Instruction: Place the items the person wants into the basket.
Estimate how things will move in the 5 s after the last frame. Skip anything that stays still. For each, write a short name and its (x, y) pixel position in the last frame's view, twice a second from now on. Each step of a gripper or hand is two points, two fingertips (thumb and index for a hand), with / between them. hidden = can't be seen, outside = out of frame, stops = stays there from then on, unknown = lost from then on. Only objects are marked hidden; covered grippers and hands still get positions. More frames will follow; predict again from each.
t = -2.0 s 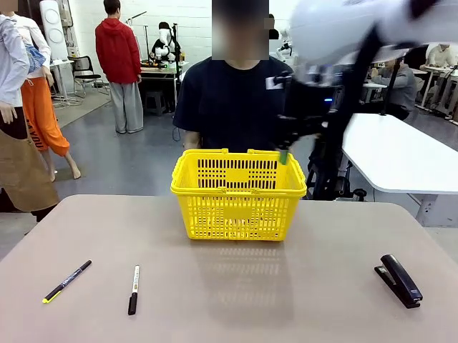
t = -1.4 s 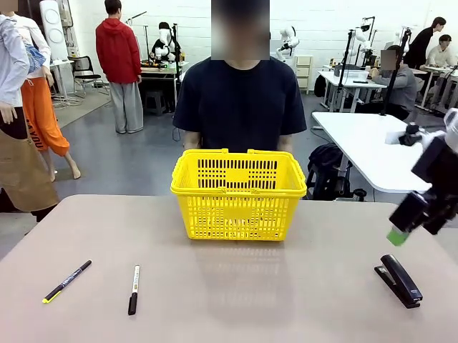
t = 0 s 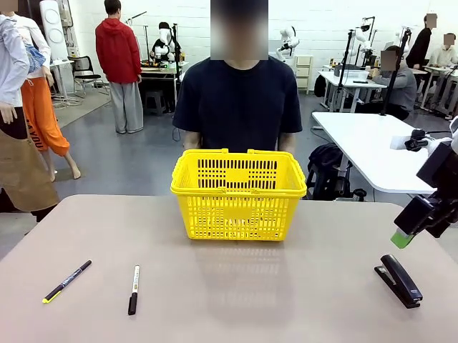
person's hand: outside (320, 148)/(327, 155) (350, 184)/(361, 191) (362, 209)/(376, 227) (357, 208)/(370, 225) (354, 206)/(367, 223) (354, 205)/(367, 221) (358, 206)/(369, 223) (361, 208)/(371, 226) stops
robot's right gripper: (430, 235)/(396, 244) (432, 234)/(399, 243) outside outside outside outside outside outside outside (442, 175)/(416, 181) (429, 214)/(401, 220)

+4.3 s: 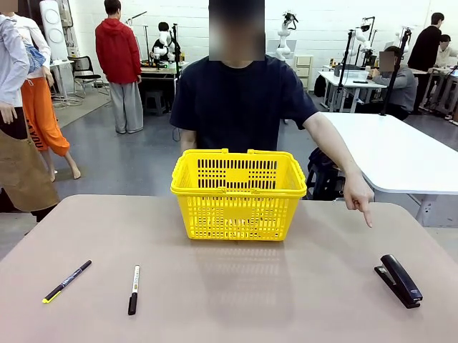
black stapler: (399, 282) (399, 282) (399, 282) (399, 282) (399, 282) (399, 282) (399, 282) (399, 281) (401, 279) (414, 231) (384, 166)
person's hand: (361, 209)/(371, 227) (362, 210)/(371, 227) (362, 210)/(372, 228) (363, 211)/(373, 228) (364, 211)/(375, 228) (363, 212)/(374, 229) (362, 210)/(373, 226) (341, 192)/(350, 197) outside outside outside
robot's right gripper: outside (422, 199)/(393, 206) (433, 229)/(406, 236) (432, 230)/(406, 236) (429, 249)/(404, 257) (412, 258)/(388, 268) (403, 262)/(380, 272) (394, 273)/(391, 275) (397, 272)/(389, 276) (408, 230)/(398, 233) (385, 155)/(373, 157)

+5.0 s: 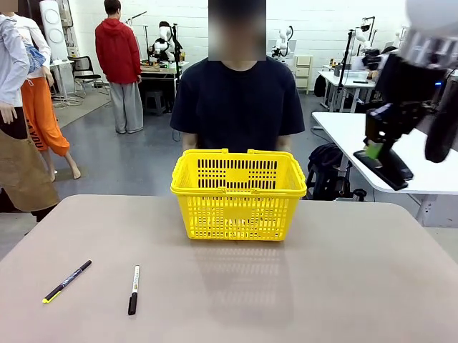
black stapler: (384, 166) (304, 154) (262, 150) (257, 148) (260, 156) (257, 171) (253, 186) (248, 214) (242, 225) stops
robot's right gripper: (385, 155)/(373, 157) (298, 145)/(290, 149) (255, 141)/(247, 145) (254, 141)/(246, 144) (257, 146)/(250, 149) (255, 163)/(249, 167) (249, 179)/(245, 183) (253, 177)/(242, 187) (254, 168)/(240, 178) (304, 145)/(275, 149) (435, 199)/(401, 201)

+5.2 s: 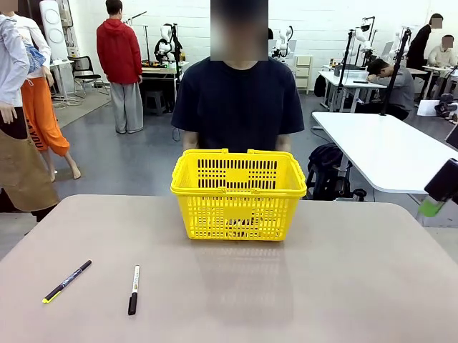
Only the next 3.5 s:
robot's right gripper: outside/(426, 214) outside/(433, 213) outside/(454, 200) outside outside outside outside outside

